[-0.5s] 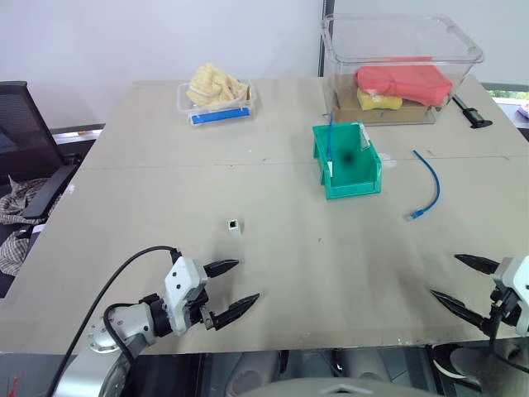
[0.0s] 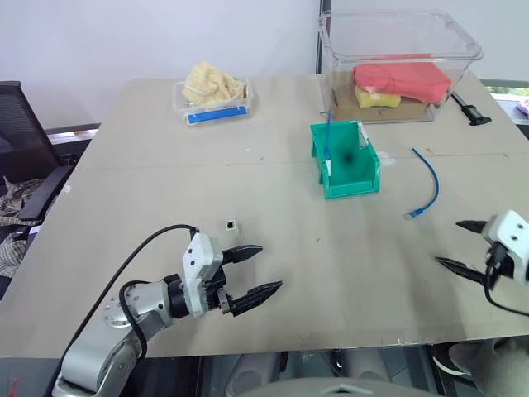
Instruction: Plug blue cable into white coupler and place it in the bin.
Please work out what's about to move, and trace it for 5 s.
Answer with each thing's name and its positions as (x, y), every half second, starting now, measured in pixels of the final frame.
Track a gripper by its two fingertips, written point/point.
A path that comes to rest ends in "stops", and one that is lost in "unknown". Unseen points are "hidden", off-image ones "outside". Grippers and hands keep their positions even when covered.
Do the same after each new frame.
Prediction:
blue cable: (432, 185) (410, 197) (387, 208) (369, 218) (369, 217) (369, 216) (368, 213) (369, 210) (377, 214) (382, 212) (384, 210)
left gripper: (263, 247)/(283, 282) (263, 242)/(282, 277) (263, 237)/(282, 273) (268, 234)/(285, 270) (295, 230)/(307, 261) (322, 225)/(330, 251) (328, 226)/(332, 238) (331, 230)/(332, 234) (332, 235)/(333, 239) (303, 230)/(306, 238) (231, 213)/(241, 229)
right gripper: (455, 223)/(435, 257) (408, 224)/(395, 251) (360, 225)/(356, 244) (321, 218)/(324, 241) (369, 229)/(359, 258) (418, 240)/(393, 275) (396, 236)/(370, 259) (368, 223)/(347, 236) (344, 222)/(333, 231) (339, 225)/(335, 231) (343, 224)/(339, 231)

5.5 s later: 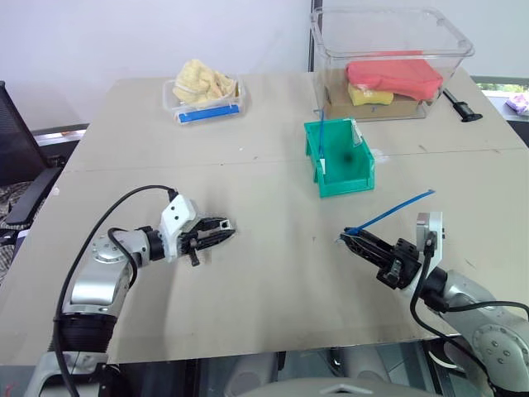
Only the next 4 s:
blue cable: (384, 214) (383, 172) (345, 181) (335, 179) (326, 176) (320, 175) (325, 173) (374, 164) (395, 116)
white coupler: (226, 225) (290, 220) (313, 229) (313, 230) (313, 232) (312, 233) (315, 231) (331, 218) (347, 166)
left gripper: (229, 219)/(236, 231) (293, 215)/(300, 226) (316, 222)/(321, 237) (315, 223)/(321, 237) (315, 224)/(321, 238) (315, 225)/(322, 239) (310, 223)/(318, 240) (288, 207)/(305, 236) (269, 190)/(294, 219)
right gripper: (345, 228)/(340, 236) (333, 202)/(329, 210) (315, 220)/(314, 229) (315, 220)/(313, 230) (314, 221)/(312, 230) (314, 221)/(311, 231) (317, 219)/(314, 229) (338, 203)/(333, 211) (354, 151)/(350, 158)

